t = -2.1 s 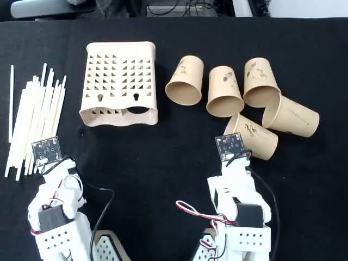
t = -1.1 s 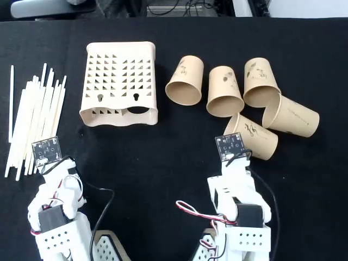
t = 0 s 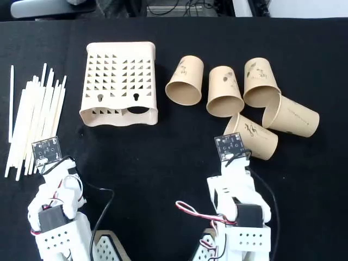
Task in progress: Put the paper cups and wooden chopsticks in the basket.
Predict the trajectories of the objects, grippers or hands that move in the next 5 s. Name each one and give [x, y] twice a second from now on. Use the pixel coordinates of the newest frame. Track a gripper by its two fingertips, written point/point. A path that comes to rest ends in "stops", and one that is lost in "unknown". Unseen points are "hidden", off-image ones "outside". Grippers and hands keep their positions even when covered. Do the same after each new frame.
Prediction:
right gripper: [225, 166]/[229, 165] [219, 154]/[224, 153] [210, 142]/[216, 141] [199, 135]/[203, 133] [203, 132]/[207, 130] [211, 129]/[215, 128] [188, 129]/[192, 126] [170, 120]/[174, 117] [168, 118]/[172, 114] [165, 117]/[173, 109] [163, 116]/[175, 104]

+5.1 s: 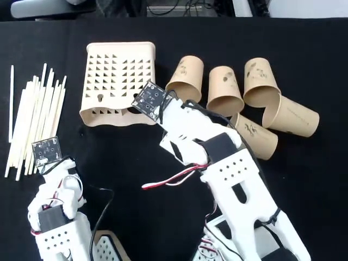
right gripper: [163, 116]/[175, 103] [157, 119]/[169, 106] [152, 123]/[163, 109] [148, 126]/[159, 111] [147, 128]/[160, 110] [147, 129]/[162, 109] [144, 128]/[157, 109] [138, 126]/[149, 108] [135, 119]/[147, 97] [136, 115]/[148, 92] [136, 113]/[146, 95]

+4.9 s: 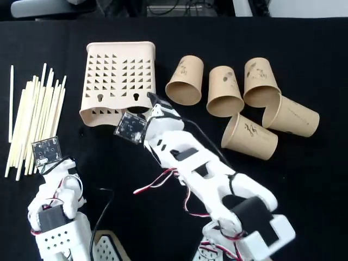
beige perforated plastic basket: [120, 84] [118, 85] [116, 95] [108, 94] [102, 94] [105, 107] [117, 148] [118, 148] [118, 148] [117, 147] [119, 145]
right gripper: [136, 114]/[148, 92] [135, 113]/[139, 103] [133, 107]/[135, 101] [124, 95]/[126, 90] [115, 84]/[119, 80] [114, 78]/[118, 74] [115, 69]/[121, 65] [121, 88]/[127, 81] [106, 122]/[115, 108] [94, 136]/[106, 117] [94, 145]/[102, 131]

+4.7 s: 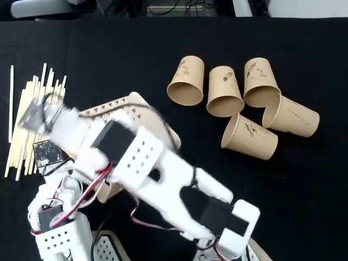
beige perforated plastic basket: [117, 146] [120, 144] [115, 127] [113, 113] [113, 109] stops
right gripper: [91, 145]/[103, 125] [96, 145]/[102, 135] [116, 116]/[121, 111] [130, 96]/[135, 92] [132, 84]/[142, 77] [144, 95]/[158, 84] [166, 118]/[180, 105] [185, 127]/[201, 111] [203, 126]/[222, 107] [220, 124]/[243, 103] [220, 114]/[241, 94]

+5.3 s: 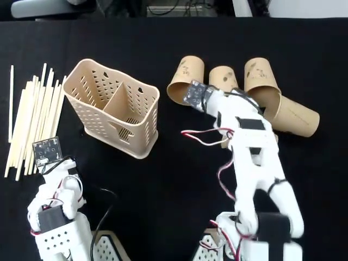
brown paper cup: [225, 92] [214, 96] [217, 92] [193, 95] [164, 103] [135, 110] [136, 103] [136, 96] [135, 91] [130, 94] [125, 96]
brown paper cup: [187, 81] [176, 78] [170, 75] stops
right gripper: [219, 108]/[235, 89] [221, 100]/[228, 94] [226, 86]/[231, 82] [206, 87]/[211, 82] [181, 91]/[186, 86] [155, 95]/[161, 90] [153, 90]/[159, 85] [152, 86]/[157, 80] [147, 83]/[153, 77] [130, 86]/[135, 80] [112, 90]/[118, 83]

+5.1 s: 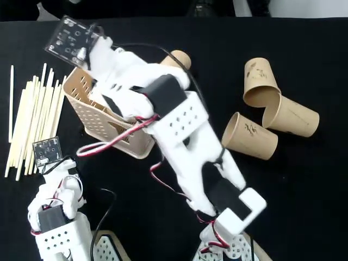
brown paper cup: [169, 75] [169, 75] [169, 75] [169, 75] [169, 75] [169, 75] [169, 75] [169, 75] [172, 78] [181, 86] [187, 92]
right gripper: [109, 90]/[115, 83] [125, 86]/[132, 79] [127, 78]/[141, 67] [134, 73]/[156, 58] [164, 78]/[186, 61] [170, 84]/[194, 63] [168, 88]/[195, 60] [167, 88]/[196, 59] [174, 87]/[200, 65] [186, 88]/[201, 76] [196, 89]/[202, 84]

